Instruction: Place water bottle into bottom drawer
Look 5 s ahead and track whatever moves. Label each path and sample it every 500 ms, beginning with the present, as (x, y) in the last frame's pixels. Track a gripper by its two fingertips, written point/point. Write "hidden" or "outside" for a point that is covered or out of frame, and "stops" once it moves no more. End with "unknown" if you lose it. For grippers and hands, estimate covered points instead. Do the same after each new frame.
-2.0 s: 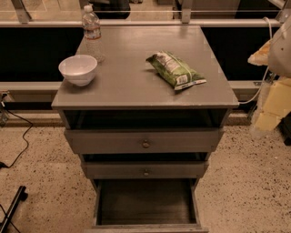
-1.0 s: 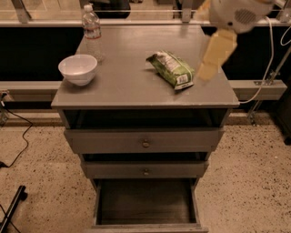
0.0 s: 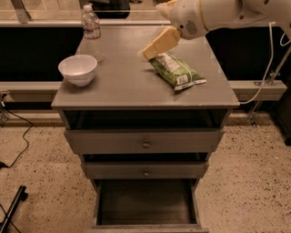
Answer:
robot gripper with yellow fingers: (140, 57)/(157, 7) (137, 50)/(155, 0) (132, 50)/(152, 0) (122, 48)/(144, 1) (105, 44)/(130, 2) (92, 41)/(119, 4) (84, 38)/(111, 7) (80, 38)/(109, 11) (77, 37)/(106, 12) (78, 30)/(92, 15) (79, 25)/(88, 16)

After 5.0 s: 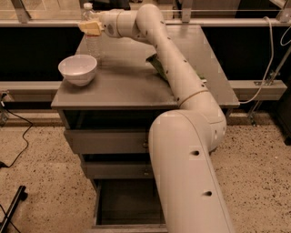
clear plastic water bottle: (92, 33) (96, 20) (109, 7) (126, 9) (135, 25) (131, 50) (131, 54) (143, 78) (165, 110) (176, 129) (173, 133)
robot gripper with yellow fingers: (79, 25)/(88, 16) (84, 13)/(92, 5) (94, 0)/(102, 0) (110, 1)/(118, 0) (120, 18)/(129, 1) (116, 46)/(126, 25) (117, 50)/(127, 29) (130, 76)/(139, 54) (154, 110)/(161, 87) (165, 130)/(170, 109) (163, 134)/(168, 113)

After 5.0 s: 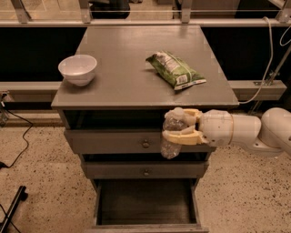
clear plastic water bottle: (173, 133) (168, 161) (165, 184) (164, 190) (165, 193) (167, 195) (169, 197) (169, 197) (173, 197) (173, 199) (172, 201)
robot gripper with yellow fingers: (163, 134)/(168, 113) (160, 163)/(163, 144) (157, 187)/(160, 169) (156, 194)/(159, 176) (157, 198)/(159, 181) (159, 202)/(161, 184) (161, 205)/(163, 188) (161, 205)/(163, 188) (165, 203)/(168, 187) (164, 204)/(169, 191) (164, 206)/(169, 193)

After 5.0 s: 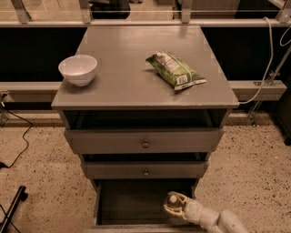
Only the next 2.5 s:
clear plastic water bottle: (172, 201) (172, 203) (171, 205) (171, 206) (171, 208) (170, 209)
robot gripper with yellow fingers: (164, 206)/(169, 193) (164, 208)/(168, 196) (164, 209)/(169, 197) (163, 215)/(172, 194) (163, 222)/(174, 191) (162, 226)/(176, 188)

